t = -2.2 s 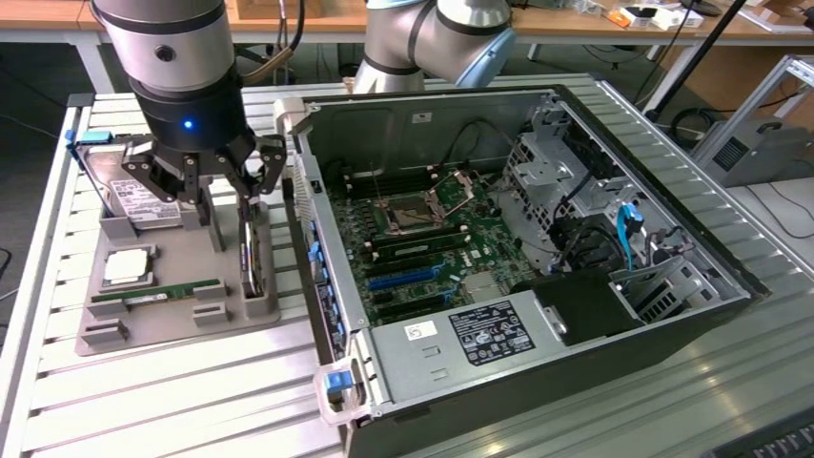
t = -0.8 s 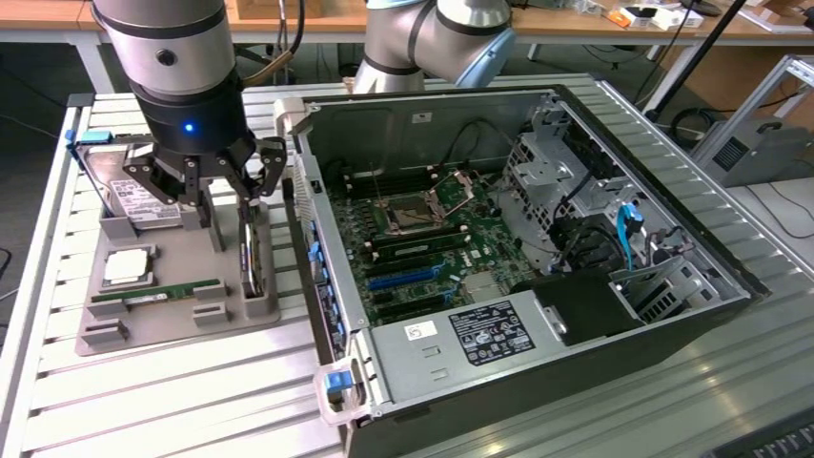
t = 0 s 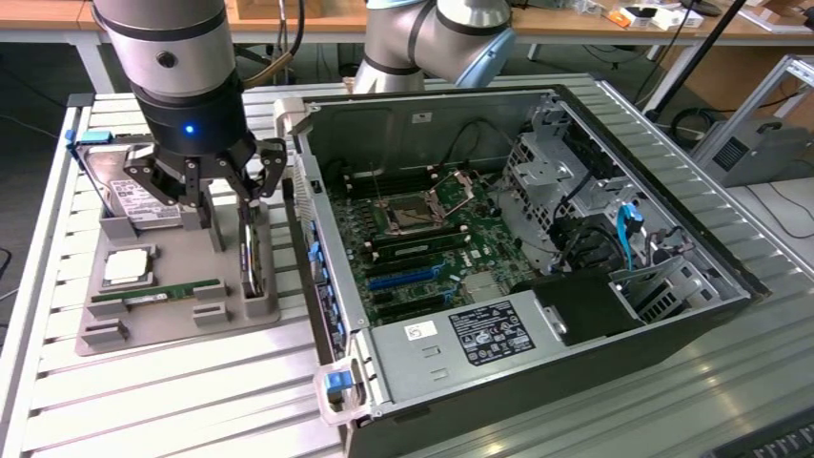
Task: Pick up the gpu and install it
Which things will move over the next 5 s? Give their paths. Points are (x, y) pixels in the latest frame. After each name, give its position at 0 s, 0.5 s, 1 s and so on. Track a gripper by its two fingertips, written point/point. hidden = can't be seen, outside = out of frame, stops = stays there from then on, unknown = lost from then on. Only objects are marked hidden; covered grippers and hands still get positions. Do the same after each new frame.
gripper: (247, 217)/(209, 220) (248, 218)/(210, 222) (248, 218)/(210, 222) (250, 219)/(213, 223) (255, 220)/(218, 223) (256, 220)/(219, 224) (256, 222)/(219, 226) (257, 225)/(221, 229) stops

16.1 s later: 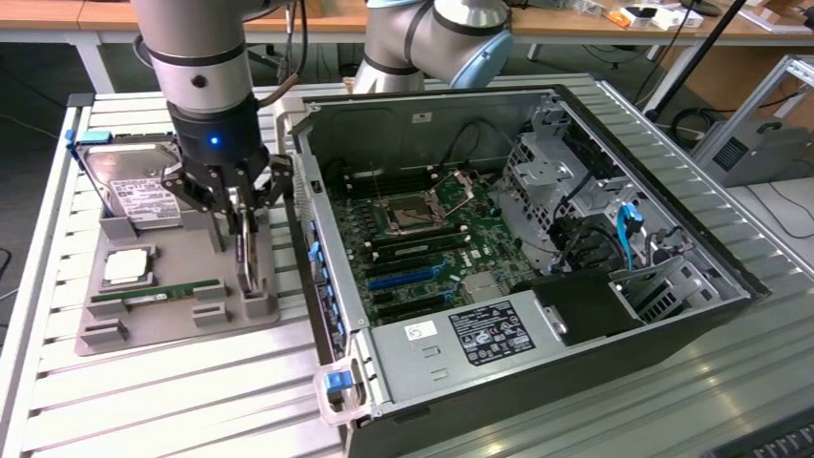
graphics card: (246, 243) (246, 242) (245, 241) (244, 239) (244, 238) (244, 236) (243, 235) (242, 233) (242, 231) stops
gripper: (251, 226)/(236, 227) (251, 225)/(236, 227) (251, 224)/(236, 226) (251, 223)/(235, 225) (250, 221)/(235, 223) (250, 219)/(235, 221) (249, 218)/(234, 219) (249, 216)/(234, 218) (249, 214)/(233, 216) stops

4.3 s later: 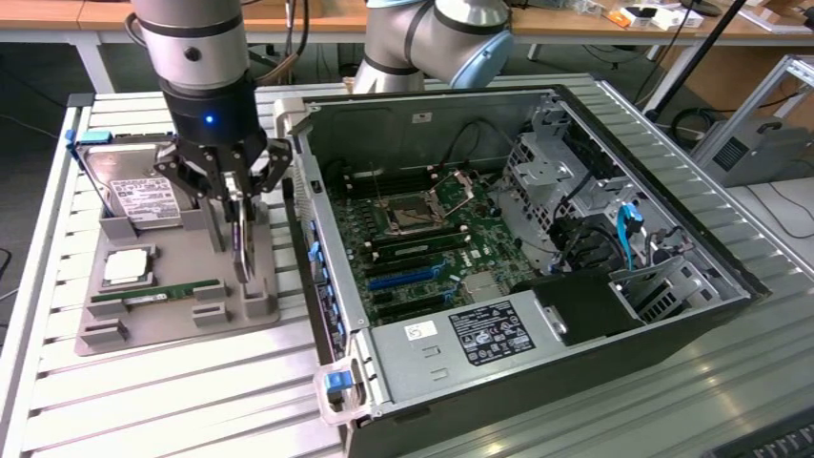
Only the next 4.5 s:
graphics card: (242, 230) (241, 228) (239, 225) (237, 218) (235, 210) (235, 207) (234, 205) stops
gripper: (248, 214)/(233, 215) (248, 211)/(233, 212) (247, 207)/(232, 209) (246, 200)/(230, 201) (244, 193)/(228, 195) (244, 189)/(227, 191) stops

